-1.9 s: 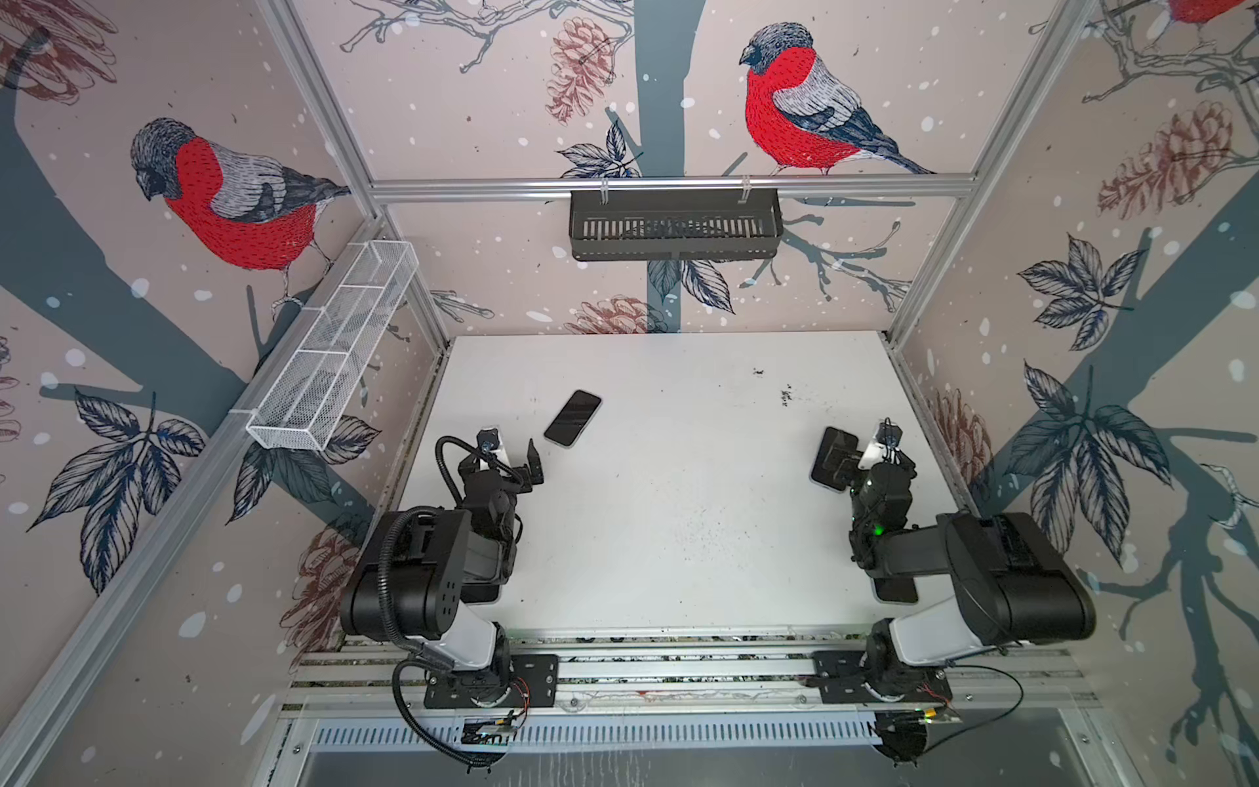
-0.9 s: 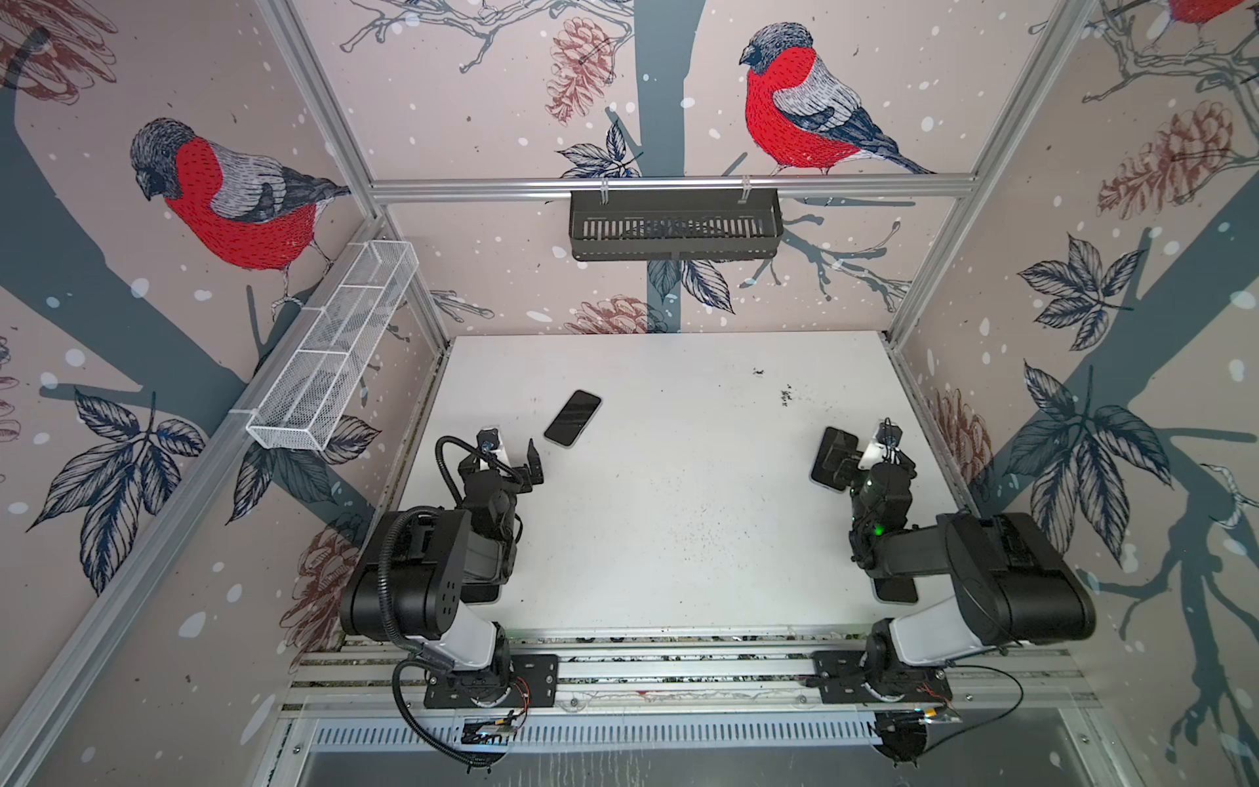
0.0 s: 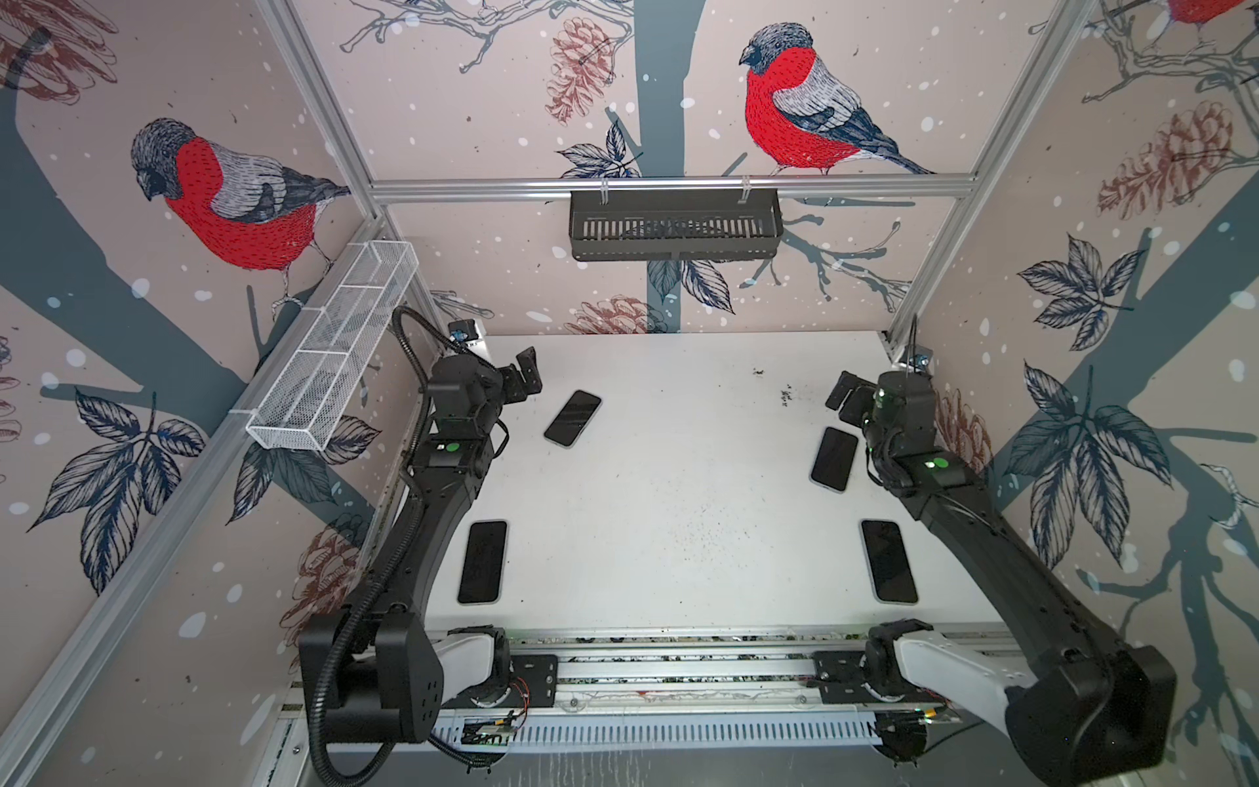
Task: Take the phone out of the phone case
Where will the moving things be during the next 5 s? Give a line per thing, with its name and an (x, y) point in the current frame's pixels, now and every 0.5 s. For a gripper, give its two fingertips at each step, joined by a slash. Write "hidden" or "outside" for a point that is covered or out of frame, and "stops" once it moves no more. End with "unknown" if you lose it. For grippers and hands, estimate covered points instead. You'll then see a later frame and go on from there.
black phone in light case: (887, 561) (887, 561) (887, 561) (887, 561) (886, 560) (873, 551) (851, 537) stops
robot's left gripper: (483, 359)/(533, 350) (568, 394)/(613, 392) (593, 424)/(637, 424) (592, 432)/(635, 432) (590, 434)/(634, 434) (589, 435)/(633, 435) (590, 438)/(634, 438) (592, 436)/(636, 435) (596, 436)/(639, 435) (597, 436)/(640, 435) (602, 425)/(644, 423)
robot's right gripper: (843, 376)/(896, 396) (853, 453)/(902, 486) (884, 530)/(922, 579) (881, 527)/(911, 577) (885, 526)/(913, 576) (870, 520)/(897, 569) (828, 512)/(860, 556) (817, 522)/(856, 561) (819, 536)/(858, 572) stops

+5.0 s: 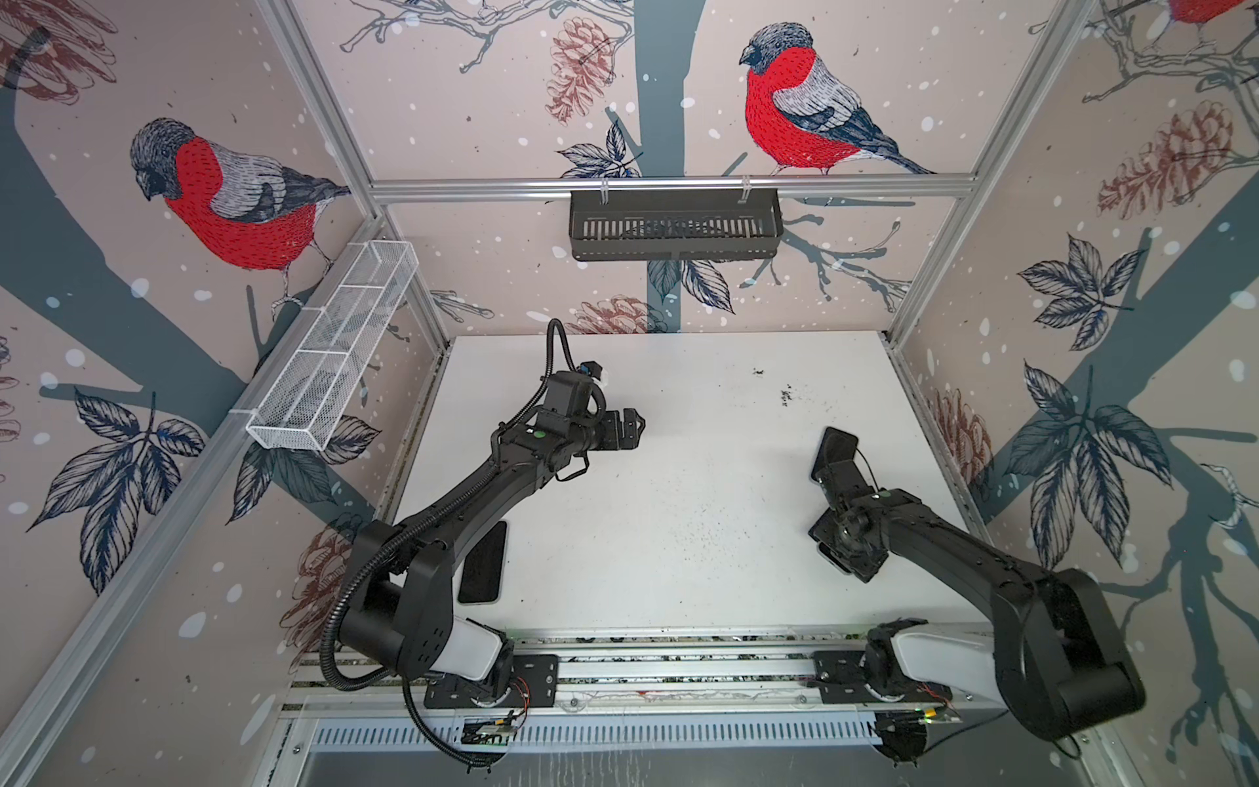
black phone in light case: (848, 535) (816, 497) (783, 458) (750, 435) (734, 428) (724, 431) (720, 431) (685, 380) (669, 338) (664, 311) (669, 304)
robot's left gripper: (601, 425)/(644, 423) (612, 417)/(653, 414) (637, 412)/(675, 409) (679, 409)/(714, 408) (697, 412)/(727, 409) (708, 406)/(721, 405) (715, 405)/(718, 405) (674, 354)/(677, 353) (648, 310)/(652, 309) (642, 279)/(645, 278) (641, 272)/(644, 271)
robot's right gripper: (823, 540)/(855, 567) (798, 515)/(831, 539) (766, 481)/(800, 498) (728, 458)/(764, 464) (714, 455)/(750, 457) (707, 459)/(743, 459) (701, 455)/(736, 454) (690, 425)/(737, 426) (741, 390)/(778, 405) (728, 397)/(755, 405) (703, 392)/(721, 387)

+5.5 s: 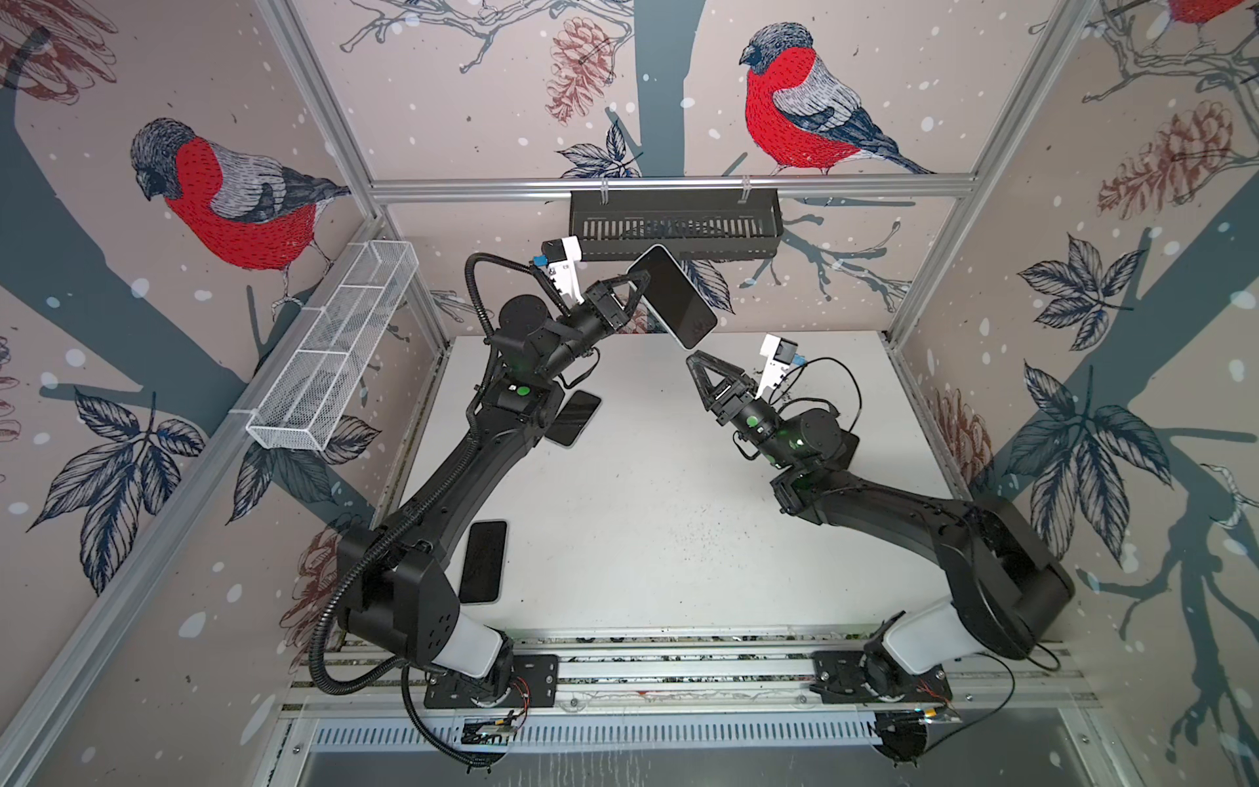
robot's left gripper: (645, 274)/(646, 273) (645, 276)/(647, 275) (646, 276)/(648, 275) (647, 275)/(649, 273) (648, 269)/(649, 268) (663, 270)/(664, 268) (649, 268)/(649, 267) (650, 262)/(651, 261) (652, 261)/(652, 260) (656, 262)/(656, 262) (666, 259)/(666, 258)
robot's right gripper: (691, 357)/(696, 354) (688, 353)/(689, 350) (687, 352)/(687, 351) (690, 350)/(689, 350) (688, 343)/(688, 342) (690, 340)/(697, 335) (716, 345)/(734, 334) (701, 339)/(698, 331) stops

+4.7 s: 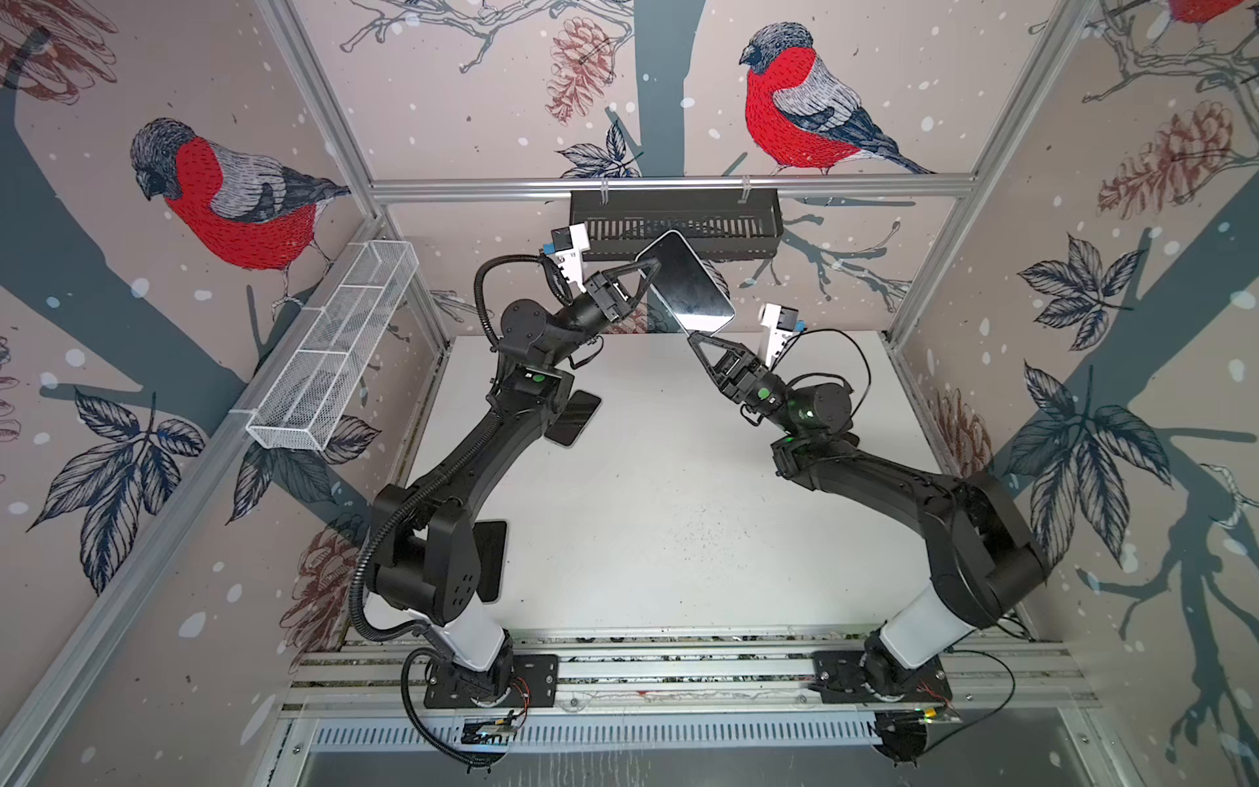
black phone in light case: (685, 281) (688, 283) (679, 281) (662, 318) (666, 351) (670, 356) (671, 356) (673, 356) (676, 352) (675, 350) (674, 336)
robot's left gripper: (657, 261)/(658, 261) (665, 259)/(665, 256) (656, 251)/(656, 249) (655, 285)/(657, 286) (660, 327)/(662, 330) (662, 329)/(664, 333) (663, 329)/(665, 334) (664, 329)/(666, 334) (671, 325)/(672, 329) (676, 319)/(676, 324) (683, 320)/(684, 324)
robot's right gripper: (692, 336)/(691, 335) (694, 340)/(697, 336) (749, 348)/(783, 333) (742, 350)/(767, 324) (709, 372)/(716, 345) (692, 400)/(693, 377) (689, 401)/(689, 386) (686, 395)/(685, 390) (687, 391)/(687, 387) (674, 394)/(674, 389) (679, 386)/(679, 384)

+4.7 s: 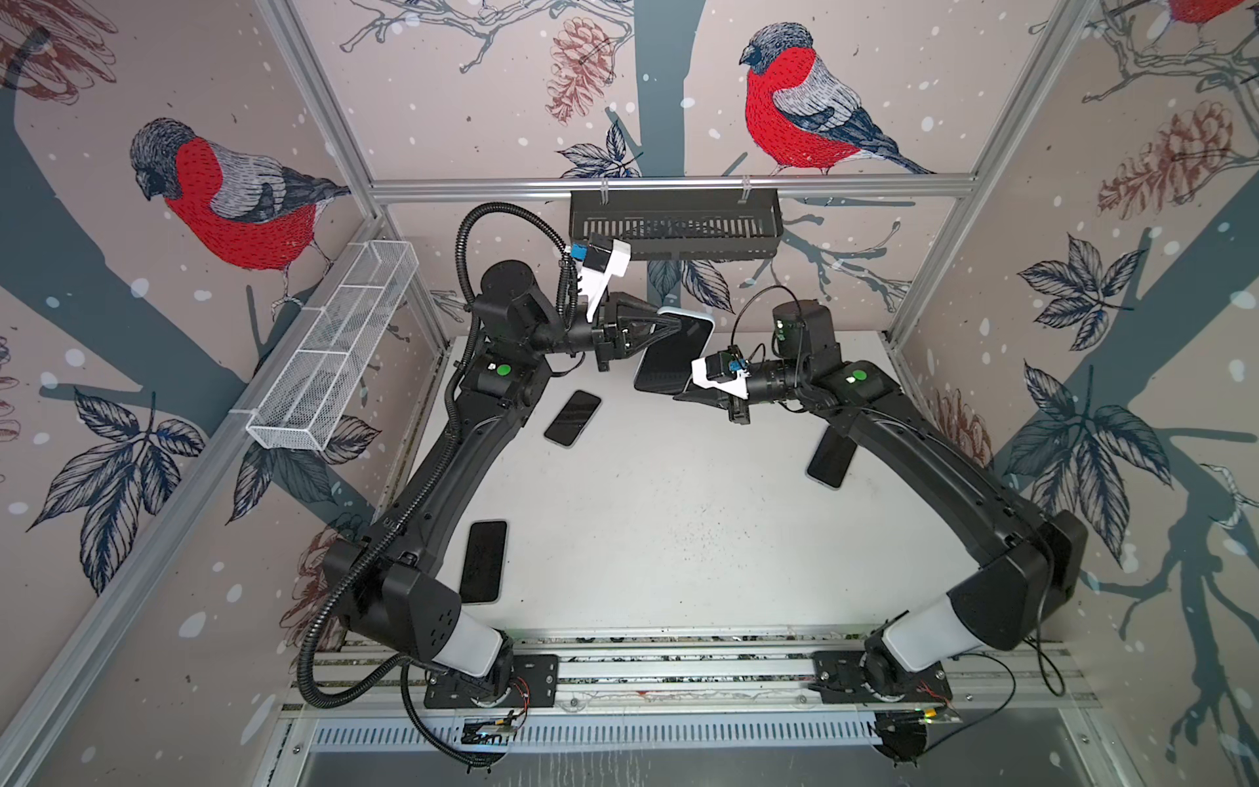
black phone in light case: (673, 352) (675, 323) (678, 293) (678, 305) (673, 323) (672, 321) (673, 318) (677, 315) (680, 332) (679, 375) (683, 412)
robot's left gripper: (679, 319)/(680, 323) (685, 317)/(685, 320) (664, 248)/(666, 249) (666, 257)/(667, 256) (657, 291)/(658, 288) (652, 287)/(653, 284) (652, 286)/(653, 283) (656, 284)/(657, 281) (663, 296)/(664, 293) (662, 347)/(663, 345) (670, 394)/(671, 392)
robot's right gripper: (675, 396)/(675, 391) (689, 386)/(694, 368) (750, 349)/(781, 338) (718, 342)/(730, 347) (698, 357)/(706, 366) (703, 364)/(708, 373) (704, 363)/(707, 373) (705, 359)/(707, 369) (706, 360)/(706, 365) (701, 401)/(701, 403) (705, 444)/(705, 446)

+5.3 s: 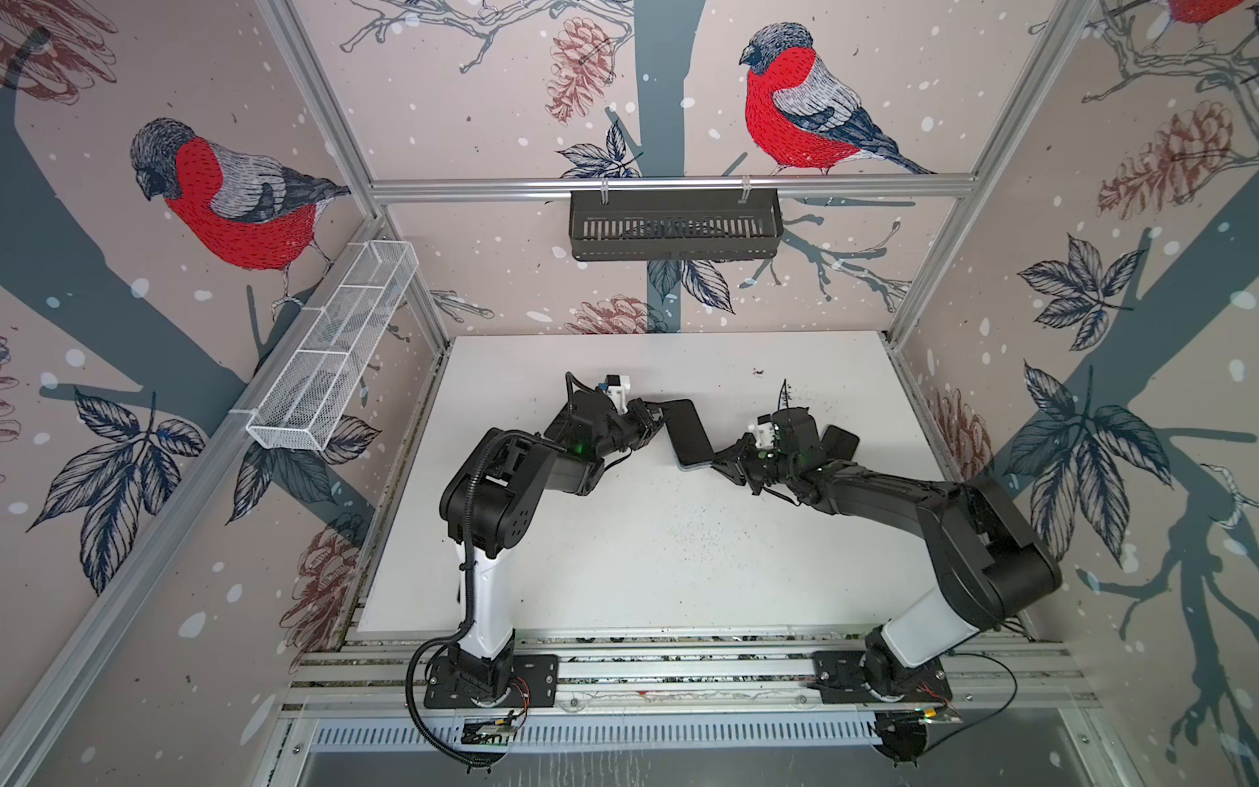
robot's left gripper: (672, 410)/(674, 408) (663, 437)/(675, 423) (653, 400)/(680, 391) (670, 415)/(702, 434) (676, 438)/(705, 461) (675, 439)/(703, 461) (679, 436)/(703, 455) (680, 434)/(701, 451) (678, 433)/(695, 449) (682, 441)/(691, 449) (685, 433)/(688, 437)

